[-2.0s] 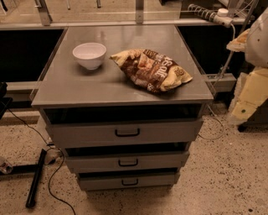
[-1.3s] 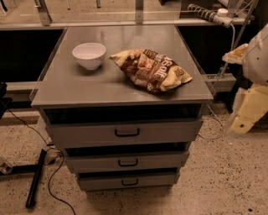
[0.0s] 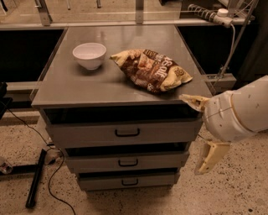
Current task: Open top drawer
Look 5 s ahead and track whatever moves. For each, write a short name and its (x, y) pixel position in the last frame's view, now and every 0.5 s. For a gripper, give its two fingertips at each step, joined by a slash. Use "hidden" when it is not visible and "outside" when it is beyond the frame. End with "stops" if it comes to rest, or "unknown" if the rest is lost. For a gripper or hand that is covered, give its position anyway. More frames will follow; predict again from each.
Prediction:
gray drawer with black handle: (125, 129) (125, 129) (125, 129) (125, 129) (125, 129) (125, 129) (125, 129) (125, 129) (125, 129) (125, 132) (125, 138)
robot gripper: (179, 97)/(196, 173) (179, 100)/(194, 172) (176, 103)/(189, 170) (172, 106)/(182, 168) (167, 110)/(176, 165) (169, 108)/(175, 159) (169, 107)/(173, 157) (167, 110)/(170, 156) (165, 113)/(167, 155) (164, 120)/(164, 146) (165, 134)/(165, 146)

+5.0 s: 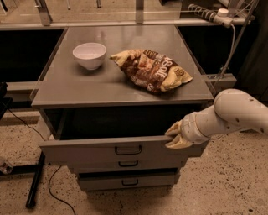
gray drawer with black handle: (125, 138) (125, 138) (125, 137) (126, 137) (125, 138) (125, 140) (125, 143) (126, 145) stops
robot gripper: (165, 134)/(165, 146) (164, 133)/(165, 144) (164, 132)/(165, 143) (166, 132)/(167, 146) (167, 131)/(168, 153) (169, 137)/(170, 154) (170, 144)/(172, 155) (172, 147)/(173, 158) (172, 147)/(173, 159) (175, 146)/(177, 169) (181, 145)/(184, 185)

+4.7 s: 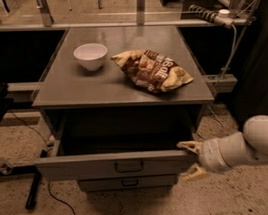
gray drawer with black handle: (126, 147) (126, 147) (126, 151) (126, 154) (126, 155) (126, 155) (126, 155) (126, 157) (126, 161) (126, 164) (126, 164)
robot gripper: (177, 145)/(181, 179) (183, 145)/(186, 188) (185, 153)/(187, 183) (185, 163)/(187, 177) (186, 167)/(187, 180) (186, 166)/(187, 179) (186, 166)/(187, 179) (187, 167)/(190, 194) (191, 177)/(193, 195) (194, 182)/(195, 196) (193, 182)/(195, 195)

